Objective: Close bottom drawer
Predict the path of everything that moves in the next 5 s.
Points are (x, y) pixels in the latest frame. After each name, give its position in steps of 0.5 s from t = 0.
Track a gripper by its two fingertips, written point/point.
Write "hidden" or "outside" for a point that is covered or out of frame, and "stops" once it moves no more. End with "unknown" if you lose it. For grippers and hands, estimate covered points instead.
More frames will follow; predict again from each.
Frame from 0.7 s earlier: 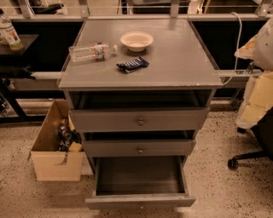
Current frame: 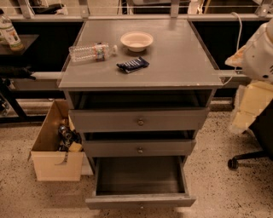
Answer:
gripper with tan fingers: (226, 63)/(235, 131) (196, 94)/(207, 155) (182, 114)/(193, 173) (175, 129)/(185, 187) (163, 154)/(173, 210) (154, 169)/(165, 216) (151, 175)/(162, 216) (149, 180)/(162, 216) (150, 189)/(163, 216) (152, 202)/(159, 216) (153, 211)/(156, 216)

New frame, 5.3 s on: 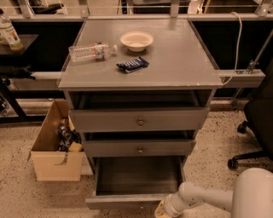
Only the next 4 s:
gray wooden drawer: (140, 182) (140, 181) (140, 181) (140, 181) (140, 179) (140, 175) (139, 171) (139, 169) (139, 168)
gripper with tan fingers: (155, 213)/(156, 216) (156, 209)/(157, 212) (156, 208)/(157, 211) (156, 207)/(157, 212) (157, 199)/(163, 216) (159, 192)/(166, 216) (160, 186)/(165, 206) (162, 183)/(163, 192) (163, 182)/(164, 184)

